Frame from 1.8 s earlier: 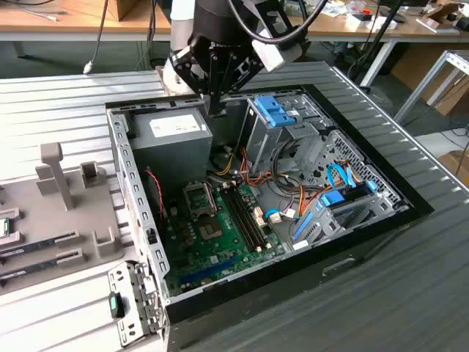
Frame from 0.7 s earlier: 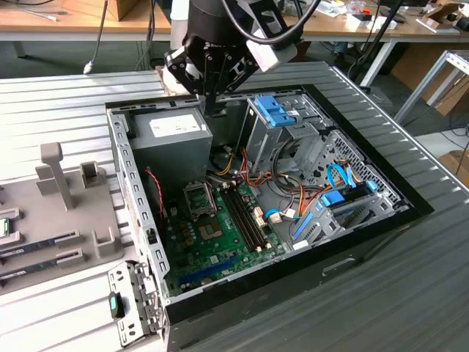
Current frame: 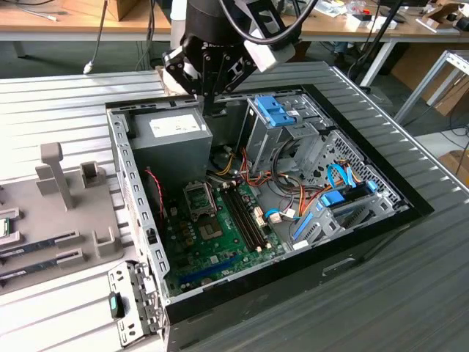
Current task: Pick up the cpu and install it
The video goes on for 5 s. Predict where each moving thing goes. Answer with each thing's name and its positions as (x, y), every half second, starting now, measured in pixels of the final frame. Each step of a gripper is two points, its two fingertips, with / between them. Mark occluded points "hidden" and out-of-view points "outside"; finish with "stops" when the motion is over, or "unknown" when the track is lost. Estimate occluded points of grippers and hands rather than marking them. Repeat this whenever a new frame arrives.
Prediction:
gripper: (205, 111)/(205, 111) (203, 111)/(203, 111) (202, 111)/(202, 111) (202, 111)/(201, 111) (201, 111)/(201, 112) (200, 112)/(199, 112) (198, 112)/(198, 112) (197, 112)/(197, 112) (196, 112)/(195, 112) stops

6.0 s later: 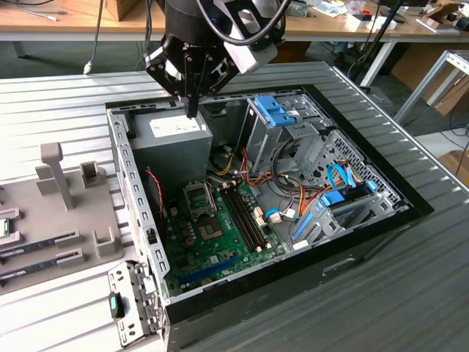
gripper: (191, 113)/(190, 113) (189, 113)/(189, 113) (188, 113)/(188, 113) (187, 113)/(187, 113) (185, 113)/(185, 113) (184, 114)/(183, 114) (182, 114)/(182, 114) (180, 114)/(180, 114) (178, 114)/(178, 114) (176, 115)/(175, 115) (173, 115)/(173, 115)

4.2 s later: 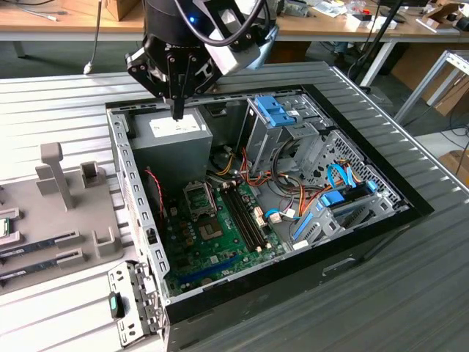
gripper: (177, 115)/(176, 115) (175, 115)/(174, 115) (172, 115)/(172, 115) (170, 115)/(170, 115) (168, 116)/(168, 116) (166, 116)/(165, 116) (164, 116)/(164, 116) (162, 116)/(161, 116) (160, 117)/(159, 117) stops

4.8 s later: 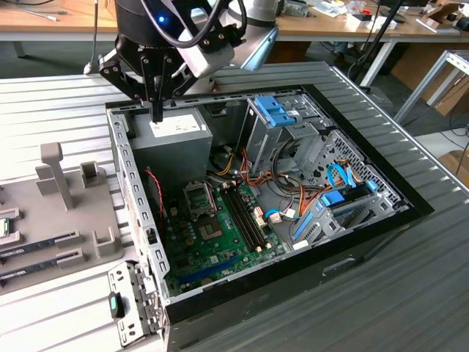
gripper: (157, 117)/(156, 117) (155, 117)/(155, 117) (153, 117)/(153, 118) (151, 118)/(151, 118) (149, 118)/(148, 118) (147, 118)/(146, 118) (144, 119)/(144, 119) (143, 119)/(142, 119) stops

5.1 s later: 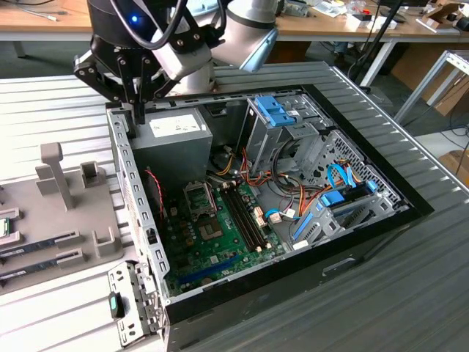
gripper: (139, 119)/(138, 119) (137, 119)/(137, 120) (136, 120)/(136, 120) (135, 120)/(134, 120) (133, 120)/(133, 120) (132, 120)/(132, 120) (131, 120)/(131, 120) (131, 120)/(130, 120) (130, 120)/(129, 120) stops

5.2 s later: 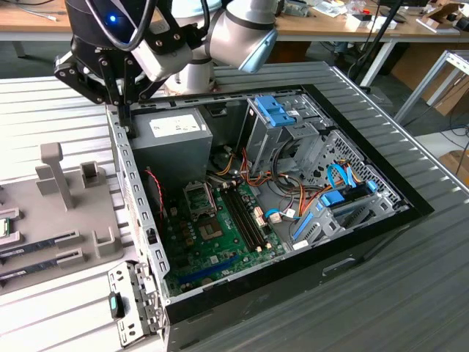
gripper: (125, 121)/(125, 121) (124, 121)/(123, 121) (123, 121)/(122, 121) (122, 121)/(121, 121) (120, 122)/(120, 122) (119, 122)/(119, 122) (118, 122)/(118, 122) (117, 122)/(116, 122) (115, 122)/(115, 122) stops

